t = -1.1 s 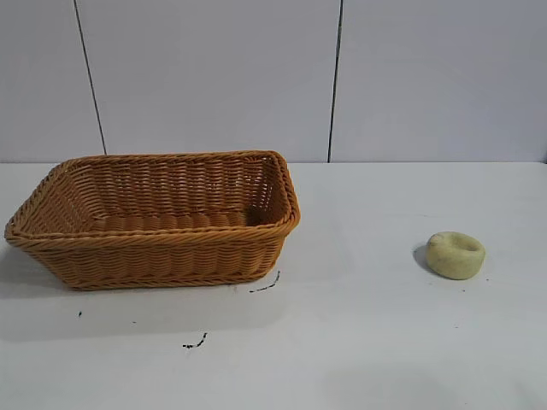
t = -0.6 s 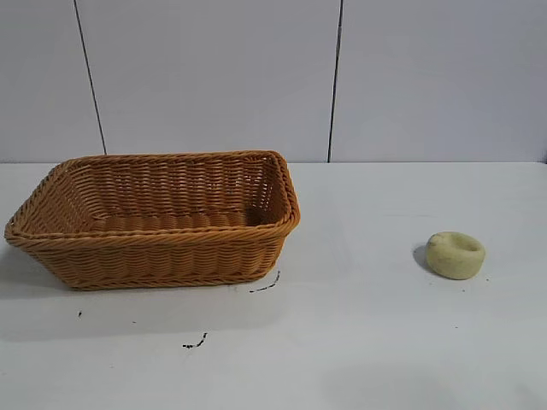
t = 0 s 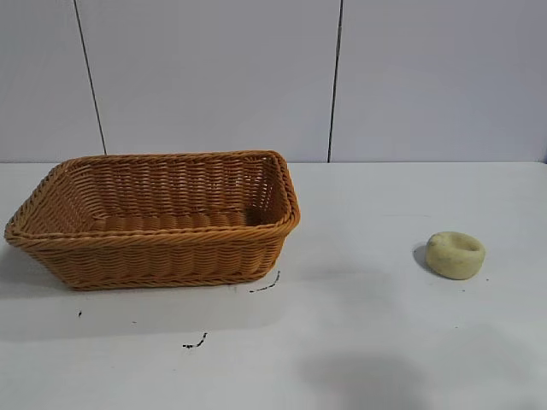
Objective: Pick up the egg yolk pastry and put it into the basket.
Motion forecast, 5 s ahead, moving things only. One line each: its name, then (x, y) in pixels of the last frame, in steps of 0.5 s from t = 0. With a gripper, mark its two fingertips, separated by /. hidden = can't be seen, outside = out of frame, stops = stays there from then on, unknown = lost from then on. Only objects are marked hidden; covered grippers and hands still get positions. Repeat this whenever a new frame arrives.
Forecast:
pale yellow egg yolk pastry: (455, 255) (455, 255) (455, 255) (455, 255) (455, 255) (455, 224) (448, 141) (345, 78) (187, 136) (197, 197) (195, 220)
robot's right gripper: outside outside (458, 193)/(513, 191) (435, 222)/(486, 220) (425, 267)/(474, 266) (445, 265)/(456, 265) (440, 149)/(450, 149) (331, 88)/(341, 87) (174, 156)/(184, 155) (183, 210)/(200, 205) (168, 156)/(218, 148)

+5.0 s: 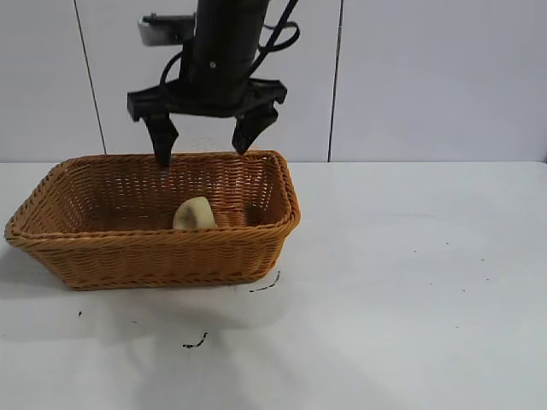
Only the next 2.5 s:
robot's right gripper: (167, 166)/(216, 157) (289, 112)/(332, 106) (406, 100)/(451, 98) (432, 35)/(482, 35) outside outside

